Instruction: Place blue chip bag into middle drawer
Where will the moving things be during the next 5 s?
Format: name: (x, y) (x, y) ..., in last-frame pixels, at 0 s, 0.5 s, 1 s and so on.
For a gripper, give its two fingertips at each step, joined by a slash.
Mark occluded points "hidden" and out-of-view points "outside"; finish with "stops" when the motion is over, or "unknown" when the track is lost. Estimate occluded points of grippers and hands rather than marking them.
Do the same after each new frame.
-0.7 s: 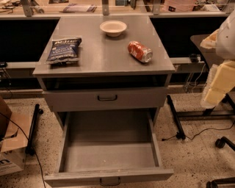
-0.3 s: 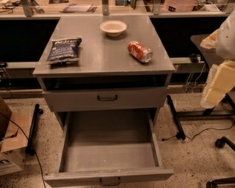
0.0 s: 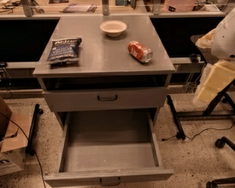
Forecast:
blue chip bag: (65, 51) (65, 51) (65, 51) (65, 51) (65, 51) (65, 51) (65, 51) (65, 51) (65, 51) (62, 51) (59, 50)
robot gripper: (196, 44)/(197, 103) (172, 43)/(170, 98) (158, 39)/(158, 93) (145, 33)/(144, 85) (122, 29)/(115, 75) (106, 30)/(99, 71) (89, 30)/(83, 67) (78, 32)/(72, 64) (76, 36)/(69, 66) (73, 41)/(66, 65) (70, 44)/(66, 60)

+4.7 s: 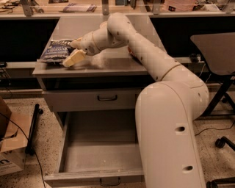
blue chip bag: (59, 52) (59, 50) (59, 48) (62, 50) (71, 60) (80, 79) (82, 112) (83, 134) (85, 142) (84, 147) (86, 150)
robot gripper: (70, 44)/(65, 64) (70, 44)/(66, 59) (69, 44)/(68, 53) (73, 47)/(73, 52) (85, 54)/(84, 61) (95, 71)/(95, 79) (96, 102)/(96, 110) (95, 124)/(95, 132) (96, 133)/(96, 140) (94, 137)/(94, 144) (94, 141)/(94, 147)

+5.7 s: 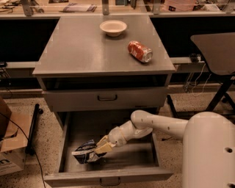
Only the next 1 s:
blue chip bag: (88, 152) (91, 156) (94, 159)
robot gripper: (95, 146)/(95, 151) (95, 144)/(96, 156) (94, 143)/(97, 160)

